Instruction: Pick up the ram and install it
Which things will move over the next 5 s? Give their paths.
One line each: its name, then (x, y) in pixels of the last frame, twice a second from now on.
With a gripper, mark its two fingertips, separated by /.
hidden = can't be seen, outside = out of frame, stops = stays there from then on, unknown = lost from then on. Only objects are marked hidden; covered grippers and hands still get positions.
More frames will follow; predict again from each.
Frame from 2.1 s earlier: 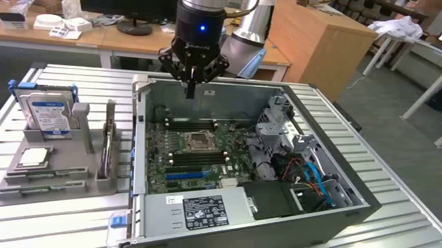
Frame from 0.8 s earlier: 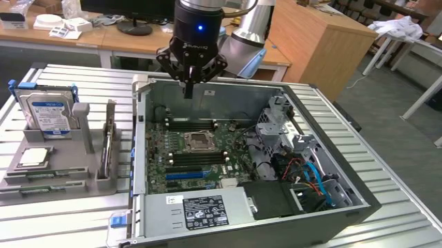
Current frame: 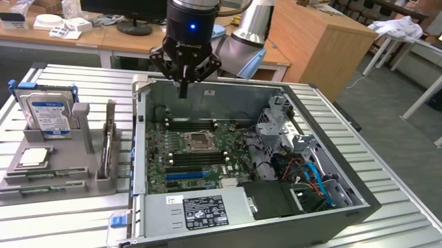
gripper: (182, 95)/(181, 95) (177, 95)/(176, 95) (172, 95)/(172, 95) (168, 95)/(167, 95) (163, 94)/(163, 94) (159, 94)/(159, 94) (155, 93)/(155, 93) (151, 93)/(150, 93) (146, 93)/(146, 93) (141, 92)/(141, 92) (136, 92)/(136, 92)

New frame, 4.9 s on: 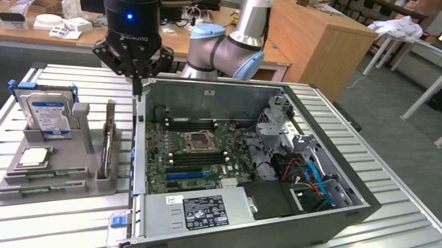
gripper: (137, 92)/(137, 92) (132, 92)/(132, 92) (127, 91)/(127, 91) (121, 91)/(121, 91) (116, 90)/(115, 90) (110, 90)/(110, 90) (104, 89)/(104, 89) (98, 89)/(98, 89) (92, 88)/(92, 88) (86, 88)/(86, 88) (81, 87)/(80, 87)

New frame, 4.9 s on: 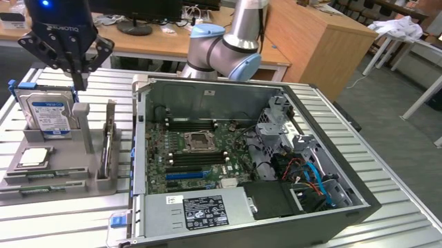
gripper: (82, 88)/(81, 88) (76, 87)/(76, 87) (70, 87)/(70, 87) (65, 86)/(64, 86) (59, 86)/(59, 86) (54, 86)/(53, 86) (48, 85)/(48, 85) (43, 85)/(43, 85) (40, 85)/(39, 85) stops

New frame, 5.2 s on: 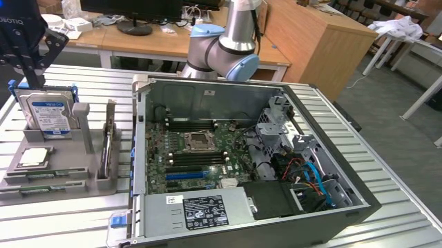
gripper: (40, 85)/(39, 85) (39, 86)/(38, 86) (37, 89)/(37, 89) (36, 91)/(35, 90) (34, 93)/(34, 93) stops

